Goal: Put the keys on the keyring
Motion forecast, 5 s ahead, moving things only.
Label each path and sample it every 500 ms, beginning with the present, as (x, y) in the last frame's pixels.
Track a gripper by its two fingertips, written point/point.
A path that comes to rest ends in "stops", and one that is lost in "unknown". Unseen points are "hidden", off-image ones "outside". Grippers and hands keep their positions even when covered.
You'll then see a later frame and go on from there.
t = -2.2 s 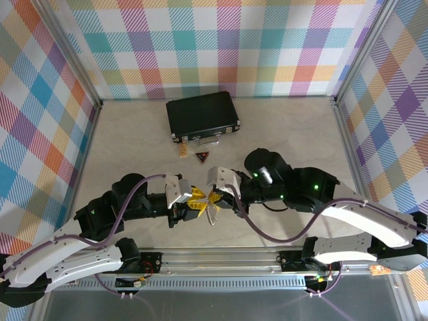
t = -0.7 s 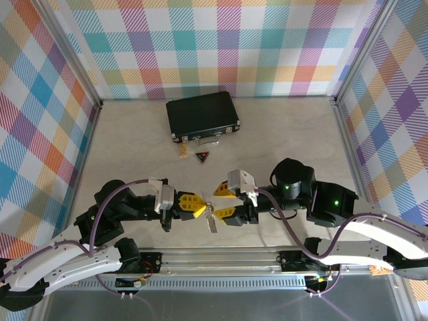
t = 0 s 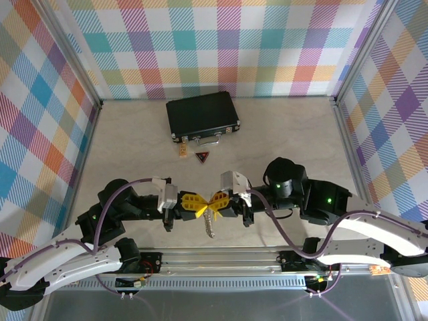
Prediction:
robot's right gripper: (210, 205)/(210, 205) (210, 203)/(210, 203) (212, 207)/(212, 207) (212, 209)/(212, 209) (212, 208)/(212, 208) (211, 210)/(211, 206) (214, 209)/(215, 204) (213, 206)/(213, 206) (221, 211)/(222, 198) (212, 210)/(212, 200) (210, 209)/(210, 202)

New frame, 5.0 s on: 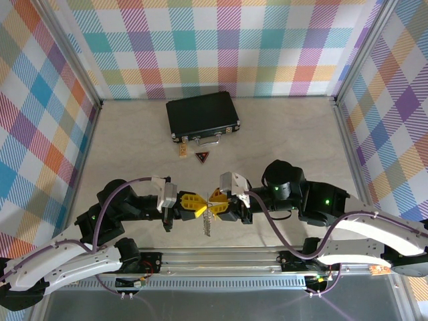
metal key holder plate with rings: (207, 216) (211, 214) (214, 212) (216, 213) (214, 217) (212, 218) (209, 220) (207, 220) (208, 211) stops
robot's right gripper: (210, 209)/(210, 202) (210, 207)/(210, 207) (216, 205)/(216, 205) (218, 207)/(218, 207) (217, 207)/(217, 207) (217, 215)/(218, 202) (213, 213)/(214, 197) (207, 206)/(207, 206) (210, 200)/(210, 200) (212, 204)/(212, 204) (213, 207)/(213, 204)

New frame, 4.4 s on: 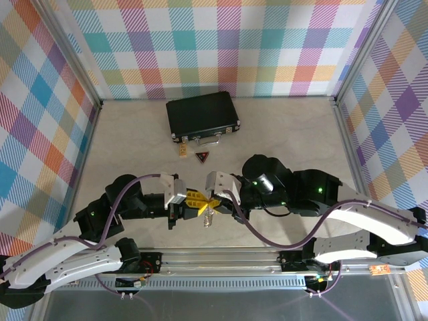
metal key holder plate with rings: (209, 211) (210, 211) (210, 211) (210, 212) (206, 217) (202, 221) (201, 222) (203, 220) (205, 218) (212, 216) (207, 214)
robot's right gripper: (210, 203)/(210, 203) (213, 205)/(213, 205) (216, 207)/(217, 199) (218, 205)/(219, 199) (215, 204)/(215, 204) (213, 207)/(213, 207) (216, 216)/(218, 204) (217, 211)/(218, 202) (213, 207)/(213, 207) stops

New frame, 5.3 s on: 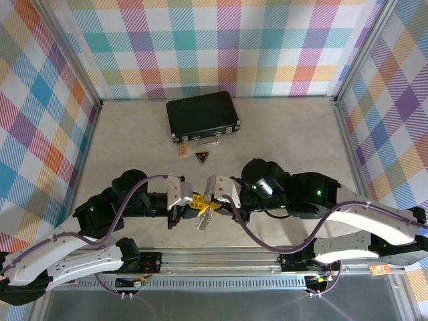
metal key holder plate with rings: (206, 215) (207, 214) (205, 214) (200, 214) (194, 214) (204, 215) (218, 220) (215, 214) (215, 214) (208, 217) (209, 213)
robot's left gripper: (208, 204)/(208, 205) (208, 201)/(208, 202) (208, 203)/(208, 204) (208, 206)/(208, 206) (209, 212)/(209, 213) (212, 213)/(212, 213) (209, 206)/(209, 206) (210, 205)/(210, 205) (209, 203)/(209, 204) stops
robot's right gripper: (211, 205)/(211, 205) (213, 209)/(214, 201) (216, 210)/(216, 203) (214, 208)/(214, 208) (210, 214)/(210, 214) (211, 215)/(211, 215) (216, 213)/(216, 201) (211, 208)/(212, 202) (212, 203)/(212, 203) (211, 200)/(211, 200) (210, 203)/(211, 196)

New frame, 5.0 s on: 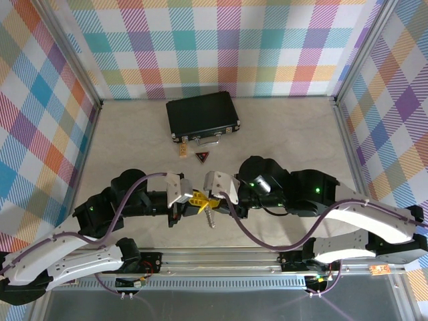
metal key holder plate with rings: (209, 213) (213, 207) (212, 212) (211, 216) (211, 215) (211, 215) (207, 217) (202, 219) (202, 220) (198, 225) (198, 229)
robot's left gripper: (208, 201)/(208, 202) (207, 200)/(207, 200) (208, 201)/(208, 202) (209, 197)/(210, 200) (209, 200)/(209, 200) (209, 199)/(209, 199) (209, 201)/(209, 202) (211, 203)/(211, 203) (207, 203)/(207, 204) (209, 208)/(209, 208) (209, 210)/(209, 210)
robot's right gripper: (210, 203)/(211, 196) (211, 207)/(212, 195) (211, 202)/(211, 202) (211, 200)/(211, 200) (212, 201)/(212, 201) (211, 204)/(212, 200) (209, 204)/(209, 204) (209, 206)/(209, 206) (209, 206)/(209, 206) (207, 212)/(207, 212) (209, 214)/(209, 214)

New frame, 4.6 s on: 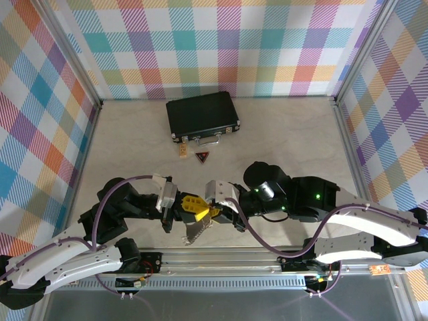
metal key holder plate with rings: (197, 226) (198, 230) (199, 234) (200, 234) (199, 229) (211, 228) (210, 226) (210, 224) (212, 213) (215, 199) (219, 187)
robot's left gripper: (209, 209)/(209, 209) (209, 210)/(208, 211) (211, 216)/(211, 216) (210, 214)/(210, 215) (212, 218)/(212, 218) (209, 217)/(209, 217) (208, 215)/(208, 216) (210, 212)/(210, 213) (207, 196)/(209, 205) (204, 187)/(210, 201) (201, 183)/(210, 200)
robot's right gripper: (207, 213)/(207, 213) (209, 215)/(209, 215) (209, 221)/(209, 221) (210, 224)/(210, 224) (208, 225)/(208, 225) (214, 223)/(214, 223) (214, 219)/(214, 219) (216, 214)/(216, 214) (216, 203)/(216, 203) (219, 185)/(219, 185) (219, 177)/(219, 177)

